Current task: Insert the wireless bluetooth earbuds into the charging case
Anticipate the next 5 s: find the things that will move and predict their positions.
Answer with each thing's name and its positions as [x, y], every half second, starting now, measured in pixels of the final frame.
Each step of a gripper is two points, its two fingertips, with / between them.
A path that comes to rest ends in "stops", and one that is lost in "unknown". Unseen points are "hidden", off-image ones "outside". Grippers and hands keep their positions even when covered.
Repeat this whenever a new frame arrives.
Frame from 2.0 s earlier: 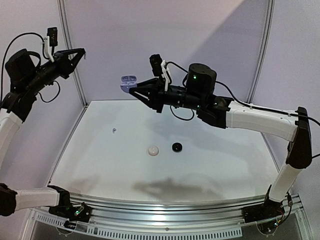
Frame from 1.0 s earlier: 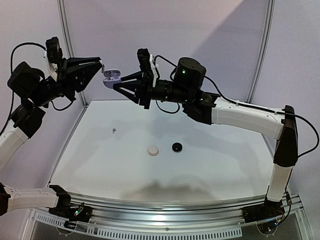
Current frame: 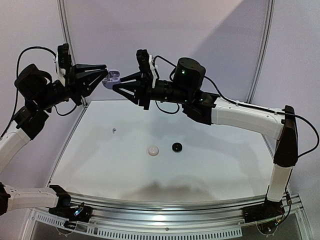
purple charging case: [111, 79] [111, 79] [112, 79] [112, 78] [112, 76] [113, 73] [113, 72] [114, 72] [116, 72] stops
purple earbud: [108, 74] [108, 74] [109, 74] [108, 73] [108, 71] [106, 68] [103, 65] [100, 61] [103, 62] [108, 66] [111, 68]
robot's left gripper: [105, 67]/[106, 70] [106, 68]/[107, 71] [106, 70]/[107, 73] [105, 67]/[105, 69] [104, 66]/[105, 69] [102, 62]/[102, 65] [102, 63]/[103, 66] [95, 56]/[97, 58] [104, 60]/[107, 63] [105, 60]/[108, 62] [106, 63]/[109, 66]
robot's right gripper: [113, 88]/[114, 84] [113, 87]/[114, 82] [114, 88]/[115, 84] [114, 85]/[116, 81] [114, 84]/[116, 81] [115, 82]/[116, 78] [115, 79]/[117, 75] [115, 81]/[118, 77] [116, 80]/[119, 76] [116, 84]/[119, 79] [117, 83]/[120, 78]

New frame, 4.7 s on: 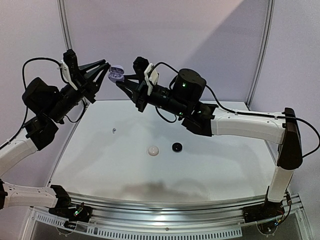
purple charging case: [116, 74] [117, 74] [117, 74] [117, 75] [119, 75] [124, 75] [127, 74] [126, 76] [121, 83] [118, 88] [119, 89]
purple earbud: [110, 67] [111, 69] [111, 71] [111, 71] [112, 71] [111, 71] [111, 70] [109, 70] [108, 77] [107, 81] [106, 84]
robot's left gripper: [105, 61]/[108, 64] [108, 66]/[110, 68] [106, 66]/[109, 68] [107, 67]/[109, 69] [105, 64]/[108, 66] [106, 65]/[108, 67] [107, 66]/[109, 69] [106, 60]/[109, 63] [106, 67]/[107, 70] [102, 76]/[101, 80] [106, 82]/[105, 87]
robot's right gripper: [117, 84]/[120, 79] [117, 83]/[120, 79] [118, 83]/[121, 79] [118, 84]/[121, 79] [118, 84]/[121, 79] [119, 81]/[122, 78] [128, 82]/[131, 78] [127, 79]/[131, 75] [125, 83]/[127, 79] [123, 106]/[123, 101] [123, 101]/[123, 97]

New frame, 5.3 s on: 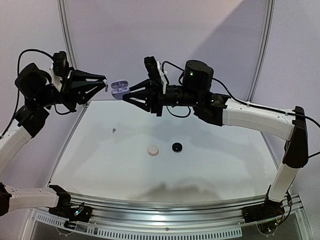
purple charging case: [120, 89] [136, 84] [146, 78] [146, 79] [146, 78] [131, 77] [115, 76] [106, 80] [105, 80] [104, 80] [95, 80]
purple earbud: [106, 85] [120, 122] [140, 166] [142, 167] stops
robot's left gripper: [104, 78]/[103, 82] [130, 121]/[131, 123] [141, 161]/[142, 163] [144, 165]/[146, 169] [142, 155]/[148, 167] [108, 97]/[111, 123] [100, 82]/[99, 94] [102, 85]/[101, 92] stops
robot's right gripper: [124, 97]/[125, 93] [145, 81]/[147, 78] [146, 86]/[149, 83] [146, 86]/[149, 83] [147, 85]/[149, 82] [138, 83]/[140, 79] [117, 85]/[118, 80] [108, 90]/[109, 86] [108, 90]/[108, 86] [107, 90]/[108, 86] [106, 94]/[109, 84]

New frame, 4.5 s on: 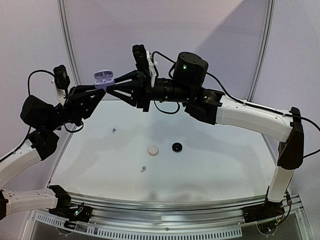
purple charging case: [104, 80] [95, 80] [85, 80] [84, 83] [85, 86] [86, 90] stops
robot's left gripper: [104, 87]/[103, 91] [102, 87]/[101, 91] [86, 83]/[87, 87] [82, 93]/[83, 95] [86, 96]/[88, 99] stops
robot's right gripper: [107, 90]/[108, 86] [106, 94]/[109, 83] [130, 87]/[138, 86] [127, 153]/[129, 153] [131, 170]/[132, 170] [141, 173]/[141, 173] [149, 173]/[149, 173] [140, 167]/[147, 163] [133, 156]/[144, 151] [138, 168]/[146, 163] [142, 168]/[146, 165]

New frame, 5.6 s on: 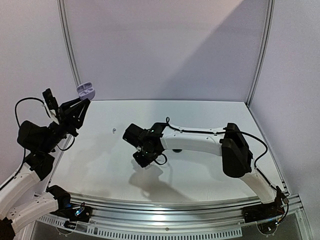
purple charging case: [86, 91] [92, 96] [97, 97] [98, 96] [93, 97] [84, 99] [78, 107] [77, 111] [78, 112] stops
purple earbud: [147, 167] [112, 95] [93, 192] [104, 201] [108, 203] [108, 203] hidden hidden hidden hidden hidden
robot's left gripper: [87, 97]/[88, 100] [91, 100]/[93, 103] [97, 102]/[99, 105] [98, 101]/[100, 103] [93, 102]/[95, 103] [76, 105]/[79, 106] [76, 115]/[78, 116] [77, 117]/[80, 118] stops
robot's right gripper: [143, 161]/[146, 159] [125, 54]/[125, 54] [103, 72]/[103, 72] [127, 82]/[127, 82] [119, 111]/[123, 109] [110, 166]/[113, 160] [97, 206]/[101, 198] [98, 199]/[102, 195] [102, 206]/[107, 201] [106, 204]/[111, 201] [106, 204]/[108, 201]

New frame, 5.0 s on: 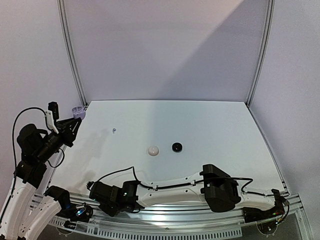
purple charging case: [79, 113] [79, 113] [80, 116] [81, 117] [81, 117] [81, 117] [82, 118] [82, 118] [82, 118] [83, 118] [87, 118]
robot's left gripper: [78, 119]/[81, 120] [79, 119]/[81, 120] [79, 121]/[82, 122] [79, 123]/[83, 124] [80, 123]/[83, 124] [80, 123]/[83, 124] [81, 123]/[84, 124] [82, 124]/[85, 125] [82, 124]/[85, 125] [81, 124]/[84, 125] [85, 121]/[88, 125]
robot's right gripper: [106, 204]/[108, 201] [107, 203]/[108, 201] [106, 179]/[106, 179] [97, 184]/[101, 180] [106, 201]/[112, 196] [110, 205]/[116, 201] [108, 203]/[114, 200] [109, 203]/[111, 201] [109, 201]/[111, 199] [103, 173]/[105, 171] [103, 123]/[106, 122]

